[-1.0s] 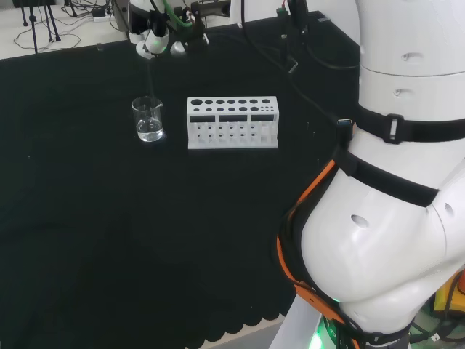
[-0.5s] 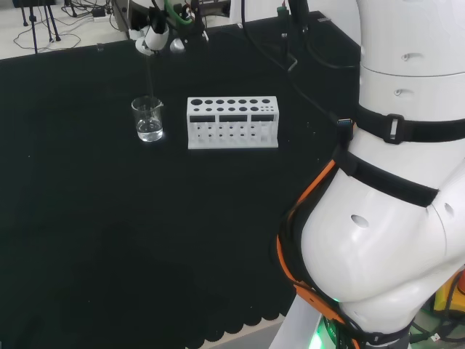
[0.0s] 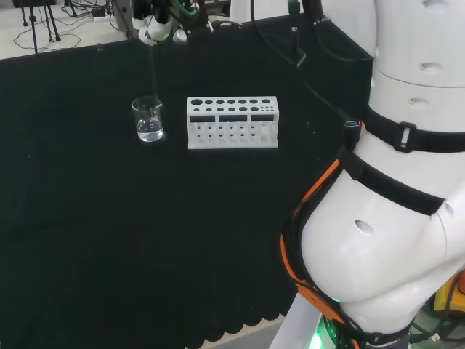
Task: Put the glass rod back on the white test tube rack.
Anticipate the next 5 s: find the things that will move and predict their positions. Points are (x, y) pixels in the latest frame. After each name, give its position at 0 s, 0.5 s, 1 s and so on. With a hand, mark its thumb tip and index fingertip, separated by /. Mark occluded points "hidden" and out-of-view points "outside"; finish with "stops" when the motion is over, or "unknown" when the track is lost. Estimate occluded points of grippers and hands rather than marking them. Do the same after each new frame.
clear glass rod: (153, 68) (158, 47) (178, 34) (189, 25) (194, 20) (229, 14) (235, 16) (220, 30) (207, 43) (203, 49) (200, 52)
white robot hand: (148, 41)/(143, 30) (153, 19)/(149, 8) (171, 7)/(166, 0) outside outside outside outside outside (204, 13)/(199, 2) (199, 20)/(195, 9) (196, 23)/(192, 12)

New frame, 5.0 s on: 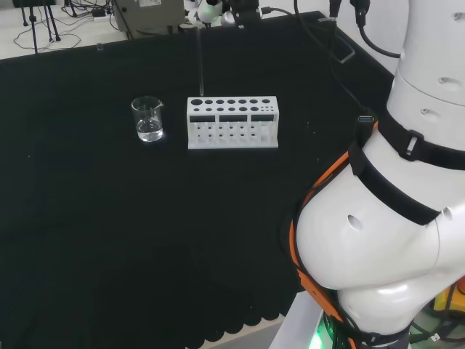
clear glass rod: (200, 52) (200, 57) (207, 57) (211, 57) (207, 59) (204, 62) (209, 79) (209, 87) (209, 91) stops
white robot hand: (196, 23)/(192, 12) (195, 29)/(191, 17) (205, 30)/(200, 18) (208, 30)/(204, 18) (204, 32)/(200, 20) (201, 35)/(196, 23) (208, 52)/(204, 42) (208, 60)/(204, 49) (210, 62)/(204, 48) (215, 58)/(203, 34) (220, 53)/(202, 20)

